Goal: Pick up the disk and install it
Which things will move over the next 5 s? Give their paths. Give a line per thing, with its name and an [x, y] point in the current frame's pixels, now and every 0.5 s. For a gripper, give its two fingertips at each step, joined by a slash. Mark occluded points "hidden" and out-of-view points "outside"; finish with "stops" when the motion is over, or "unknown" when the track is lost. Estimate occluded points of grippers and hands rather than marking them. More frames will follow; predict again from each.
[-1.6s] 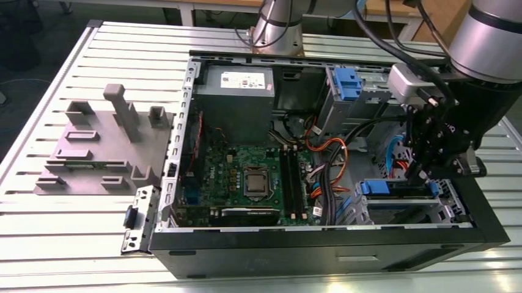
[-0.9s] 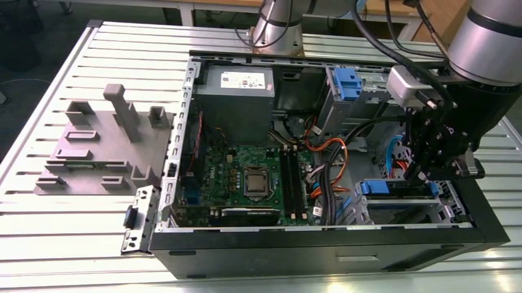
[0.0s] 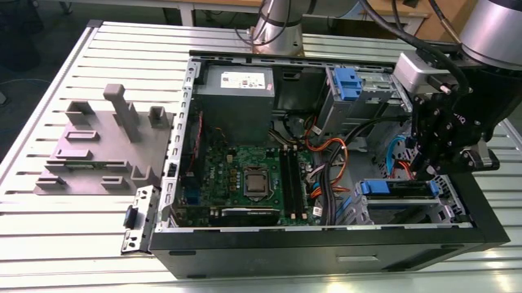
gripper: [417, 171]/[422, 179] [417, 171]/[422, 179] [417, 171]/[422, 179] [418, 171]/[422, 179] [419, 173]/[421, 176] [420, 174]/[420, 175] [420, 174]/[420, 175] [420, 174]/[420, 175] [415, 174]/[415, 175] [415, 172]/[415, 173] [416, 169]/[416, 169]

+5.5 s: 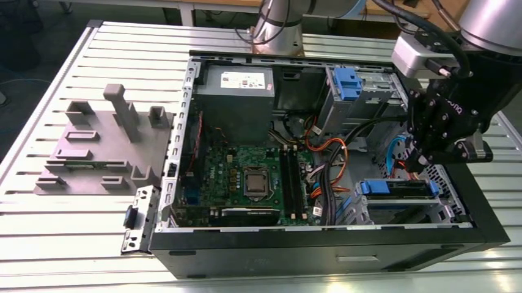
gripper: [412, 169]/[412, 169] [411, 169]/[411, 169] [411, 169]/[411, 169] [411, 169]/[411, 169] [410, 168]/[410, 169] [410, 164]/[410, 164] [411, 158]/[411, 158] [409, 151]/[409, 151] [408, 145]/[408, 145] [408, 139]/[408, 140] [407, 135]/[407, 136]

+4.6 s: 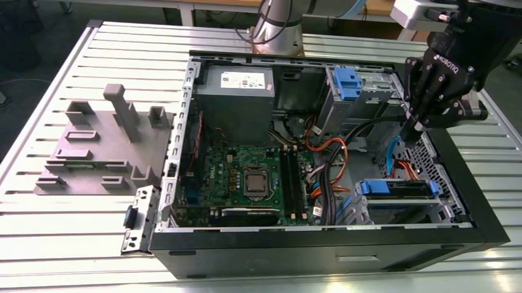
gripper: [408, 138]/[408, 139] [408, 135]/[408, 135] [408, 135]/[409, 135] [408, 134]/[410, 138] [407, 138]/[412, 144] [405, 141]/[410, 148] [405, 142]/[410, 149] stops

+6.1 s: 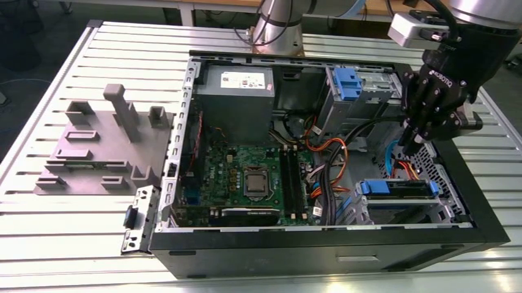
gripper: [405, 146]/[410, 152] [407, 147]/[408, 150] [407, 148]/[409, 151] [407, 149]/[409, 152] [402, 150]/[404, 153] [402, 153]/[404, 157] [403, 156]/[405, 159] stops

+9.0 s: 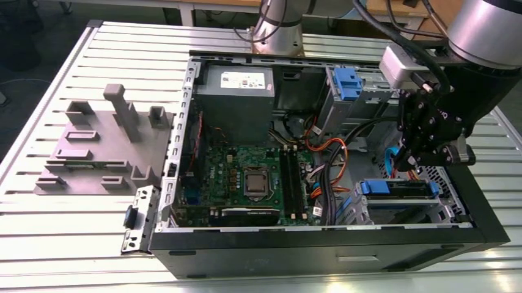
gripper: [401, 164]/[403, 168] [403, 169]/[405, 172] [404, 172]/[405, 176] [403, 173]/[405, 177] stops

